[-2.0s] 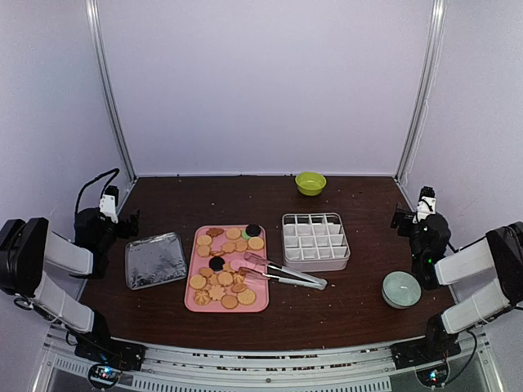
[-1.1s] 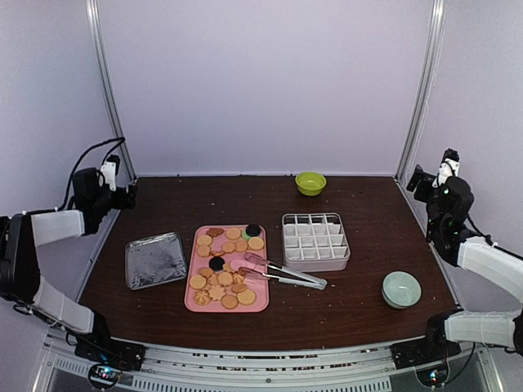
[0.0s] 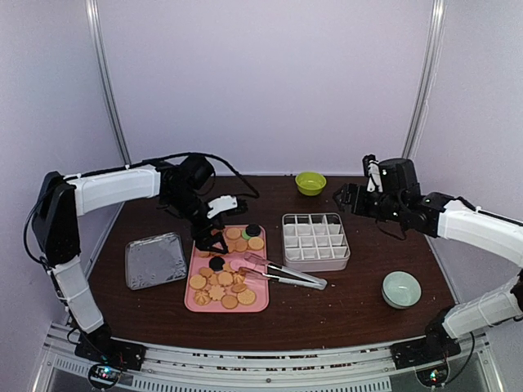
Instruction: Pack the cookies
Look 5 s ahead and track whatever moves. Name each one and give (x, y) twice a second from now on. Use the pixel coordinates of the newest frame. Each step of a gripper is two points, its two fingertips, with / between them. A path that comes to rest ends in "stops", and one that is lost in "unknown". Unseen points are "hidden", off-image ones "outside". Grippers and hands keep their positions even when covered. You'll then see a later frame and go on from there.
white-handled tongs: (283, 274) (283, 274) (283, 274) (283, 271) (283, 266) (276, 229) (271, 188) (275, 176) (275, 175) (274, 177) (272, 182)
robot's left gripper: (223, 229)/(226, 252) (250, 253)/(249, 271) (255, 261)/(253, 275) (252, 268)/(251, 271) (250, 269)/(250, 269) (239, 252)/(239, 252) (230, 211)/(230, 211) (234, 207)/(234, 207) (235, 205)/(235, 205) (234, 209)/(234, 209) (229, 215)/(229, 215)
robot's right gripper: (335, 195)/(360, 200) (344, 212)/(369, 216) (354, 213)/(379, 216) (353, 216)/(377, 218) (349, 218)/(373, 219) (331, 207)/(357, 206) (317, 191)/(332, 189) (295, 169)/(302, 171) (278, 163)/(281, 165) (287, 166)/(289, 168) (283, 169)/(283, 170)

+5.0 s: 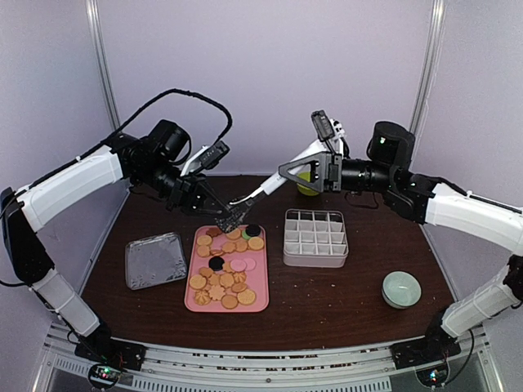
white-handled tongs: (272, 182) (271, 182) (271, 197) (266, 198) (223, 207) (204, 215) (206, 224) (207, 225) (215, 219) (257, 180) (293, 174)
small tan cookie: (217, 252) (217, 252) (217, 252) (217, 252) (217, 252) (217, 252) (217, 250) (219, 250) (223, 245) (255, 207) (289, 200)
robot's left gripper: (229, 215)/(229, 215) (228, 216)/(228, 216) (230, 217)/(228, 220) (206, 201)/(207, 211) (154, 211)/(163, 219) (144, 219)/(153, 228) (147, 220)/(156, 228) stops
robot's right gripper: (280, 171)/(281, 172) (277, 172)/(277, 174) (276, 180)/(279, 181) (264, 184)/(272, 182) (207, 205)/(218, 199) (196, 211)/(207, 204) (200, 222)/(211, 215) (202, 223)/(212, 217) (212, 223)/(219, 218) (241, 170)/(249, 167) (290, 175)/(298, 172)

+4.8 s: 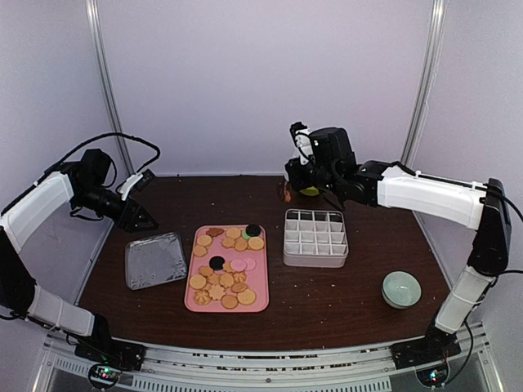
white-handled tongs: (292, 170) (295, 180) (297, 183) (296, 184) (289, 179) (250, 187) (227, 205) (225, 212) (224, 215) (229, 219) (231, 215)
small tan cookie: (287, 196) (291, 206) (296, 209) (293, 216) (293, 217) (293, 217) hidden hidden hidden hidden hidden
robot's right gripper: (286, 167)/(294, 165) (289, 178)/(297, 175) (292, 182)/(299, 179) (290, 182)/(300, 179) (287, 180)/(295, 177) (236, 182)/(245, 178) (220, 209)/(229, 204) (218, 213)/(229, 207) (219, 216)/(228, 210) (226, 221)/(236, 215) (225, 214)/(232, 209)

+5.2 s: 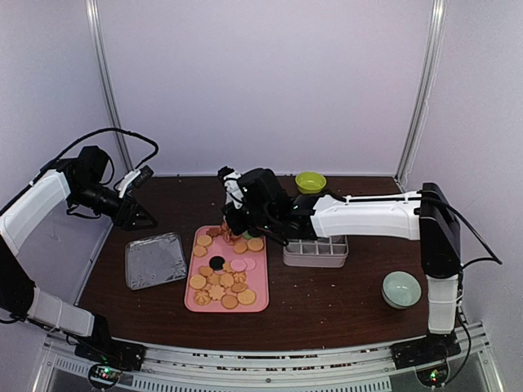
white-handled tongs: (230, 211) (239, 194) (305, 169) (318, 181) (318, 184) (315, 184) (317, 181) (300, 186) (255, 202) (242, 210) (240, 215)
round tan cookie: (230, 237) (230, 220) (287, 200) (304, 213) (306, 216) (304, 215) (302, 216) (302, 216) hidden hidden hidden
robot's right gripper: (225, 210)/(232, 206) (235, 193)/(243, 190) (302, 165)/(309, 163) (316, 177)/(323, 176) (315, 181)/(321, 179) (312, 182)/(319, 180) (313, 180)/(321, 178) (293, 186)/(301, 183) (248, 202)/(257, 198) (235, 208)/(246, 203) (234, 212)/(246, 207)

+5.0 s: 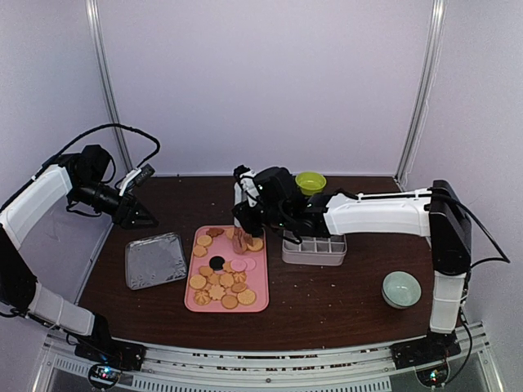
white-handled tongs: (240, 216) (233, 208) (234, 213) (241, 216) (240, 219) (239, 217) (232, 214) (230, 220) (224, 210) (224, 215) (228, 219)
robot's right gripper: (233, 212)/(245, 207) (225, 203)/(237, 198) (228, 209)/(238, 204) (235, 216)/(246, 212) (234, 221)/(246, 216) (232, 214)/(241, 209) (225, 213)/(238, 206) (224, 219)/(236, 212) (217, 207)/(229, 201) (217, 211)/(228, 205) (221, 217)/(232, 212)

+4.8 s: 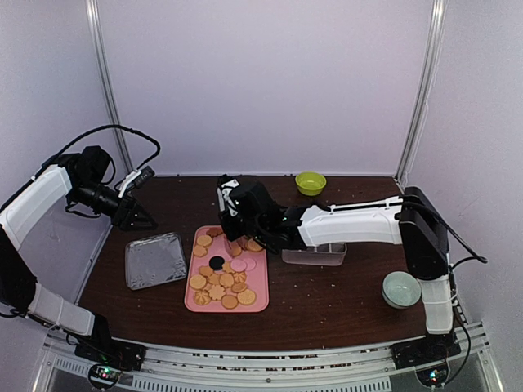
white-handled tongs: (227, 220) (229, 219) (281, 169) (336, 175) (340, 172) (332, 186) (317, 191) (303, 195) (310, 190) (316, 203) (315, 204)
white divided tin box: (314, 237) (314, 237) (314, 237) (314, 237) (314, 237) (314, 238) (308, 252) (303, 265) stops
small tan cookie: hidden hidden (291, 216) (291, 216) (291, 216) (291, 216) (288, 227) (281, 238) stops
round tan cookie: hidden hidden (302, 216) (302, 216) (302, 216) (302, 216) (301, 229) (295, 240) stops
round tan cookie: (235, 250) (236, 250) (277, 201) (335, 205) (343, 200) (336, 213) (319, 219) (303, 225) (306, 221) (313, 235) (311, 236)
robot's right gripper: (220, 217)/(232, 212) (223, 214)/(234, 209) (278, 160)/(289, 157) (333, 166)/(343, 164) (334, 164)/(344, 163) (327, 178)/(337, 176) (316, 188)/(326, 186) (293, 192)/(303, 190) (297, 172)/(308, 170) (310, 197)/(320, 195) (308, 198)/(323, 195)

